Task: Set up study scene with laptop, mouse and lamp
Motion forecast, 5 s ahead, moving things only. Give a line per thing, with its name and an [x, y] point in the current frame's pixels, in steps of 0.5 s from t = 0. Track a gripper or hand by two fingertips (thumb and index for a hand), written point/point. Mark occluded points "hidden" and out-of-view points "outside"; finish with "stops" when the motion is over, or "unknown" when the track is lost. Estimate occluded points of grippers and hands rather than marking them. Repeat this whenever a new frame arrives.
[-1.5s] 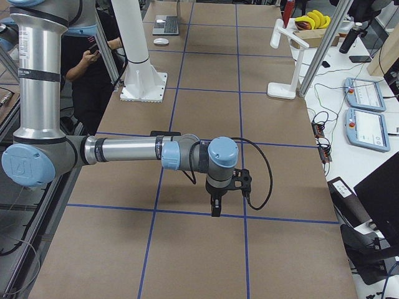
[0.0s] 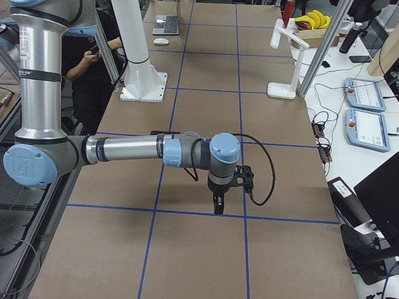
robot's right gripper: [216, 189]/[217, 211] [216, 189]/[217, 211] [216, 188]/[218, 210] [216, 187]/[218, 209] [216, 187]/[218, 208] [217, 186]/[219, 207] [218, 184]/[220, 205] [219, 183]/[222, 203] [220, 181]/[223, 202] stops

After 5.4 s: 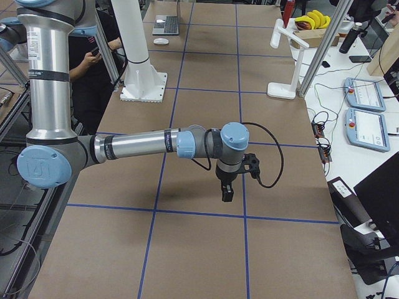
hand on the left: [92, 53]/[101, 54] [93, 55]/[101, 56] [93, 57]/[101, 58] [95, 58]/[102, 60] [96, 59]/[103, 62] [99, 65]/[104, 70] [102, 74]/[104, 80] stops
robot's right gripper: [221, 179]/[225, 199] [221, 179]/[225, 199] [221, 179]/[225, 200] [221, 179]/[225, 199] [222, 177]/[226, 197] [223, 176]/[227, 196] [223, 175]/[228, 195] stops

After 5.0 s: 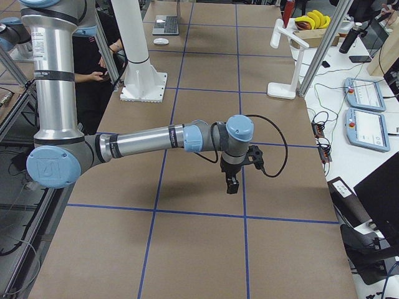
grey laptop: [168, 22] [168, 22] [168, 22] [168, 22] [168, 22] [168, 22] [169, 21] [171, 21] [174, 20] stops

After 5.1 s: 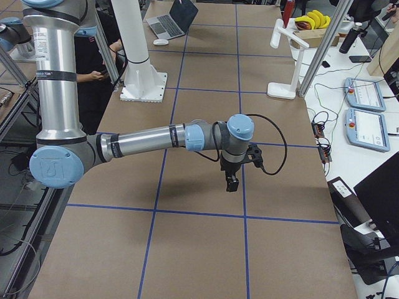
grey laptop: [175, 19] [175, 18] [175, 18] [178, 18] [180, 17] [184, 16] [191, 13] [198, 11] [205, 10] [208, 11] [214, 13]

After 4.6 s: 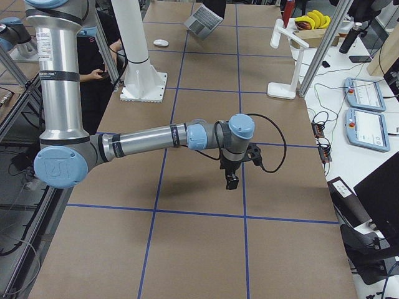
grey laptop: [209, 11] [215, 13] [220, 15] [222, 18] [224, 21] [226, 24] [226, 28] [225, 33] [224, 38] [222, 43] [220, 46]
hand on the left: [102, 71]/[103, 77] [102, 70]/[105, 76] [102, 69]/[107, 74] [102, 68]/[106, 73] [102, 66]/[106, 71] [102, 65]/[106, 70] [102, 65]/[106, 70] [102, 66]/[106, 71] stops
robot's left gripper: outside outside outside outside outside outside outside outside [227, 7]/[227, 7] [227, 13]/[227, 13] [228, 16]/[227, 16]

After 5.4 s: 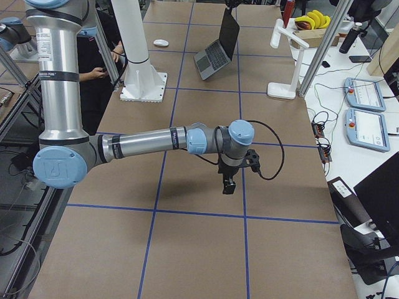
grey laptop: [219, 49] [218, 51] [218, 54] [219, 56] [220, 58] [223, 59] [227, 60] [229, 60] [230, 61] [232, 62] [234, 63]
robot's left gripper: [228, 16]/[227, 16] [229, 19]/[228, 18] [231, 22]/[231, 22] [234, 26]/[233, 25] [239, 28]/[238, 28] [243, 31]/[242, 31] [244, 32]/[244, 31] [249, 33]/[248, 33] [250, 35]/[250, 35] [250, 36]/[249, 36] [254, 35]/[246, 35]
robot's right gripper: [220, 174]/[225, 193] [220, 175]/[225, 194] [220, 177]/[224, 196] [220, 178]/[224, 197] [220, 177]/[225, 196] [221, 168]/[227, 187] stops

